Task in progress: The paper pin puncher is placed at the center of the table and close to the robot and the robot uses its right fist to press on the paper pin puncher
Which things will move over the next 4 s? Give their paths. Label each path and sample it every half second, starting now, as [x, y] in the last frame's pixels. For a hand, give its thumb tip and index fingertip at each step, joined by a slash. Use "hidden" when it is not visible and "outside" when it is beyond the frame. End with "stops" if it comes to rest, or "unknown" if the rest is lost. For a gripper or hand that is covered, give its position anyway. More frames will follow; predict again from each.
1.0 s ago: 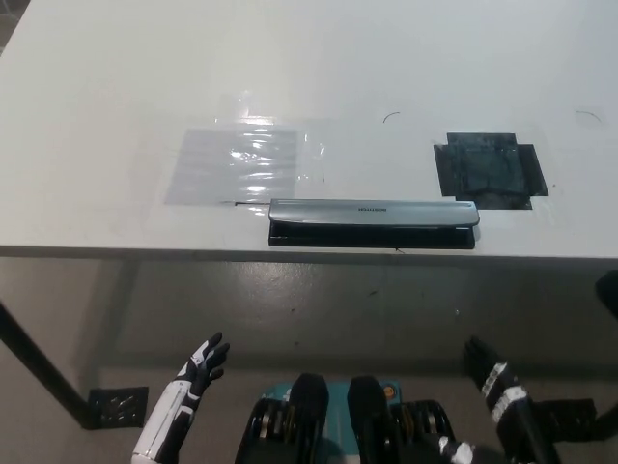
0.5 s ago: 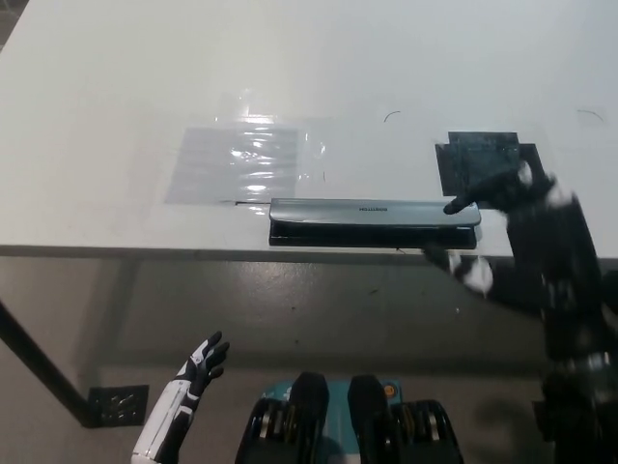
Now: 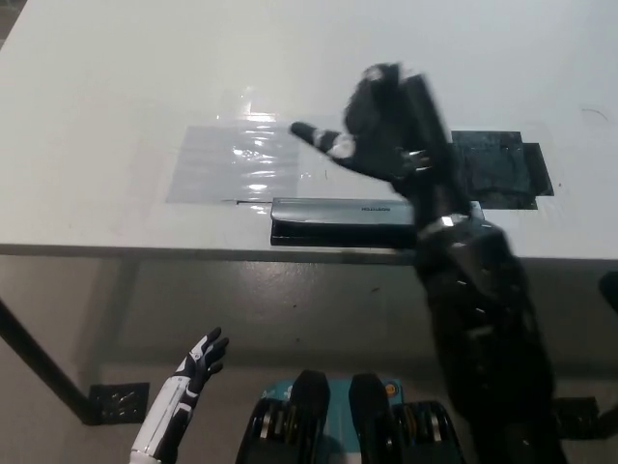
right robot hand: [292, 128]/[350, 124] [268, 161]/[292, 143] [286, 169]/[306, 144] [294, 176]/[315, 156] [294, 187]/[315, 170] [301, 187]/[329, 174] [353, 164]/[405, 157] [438, 214]/[483, 195] [473, 393]/[501, 326]

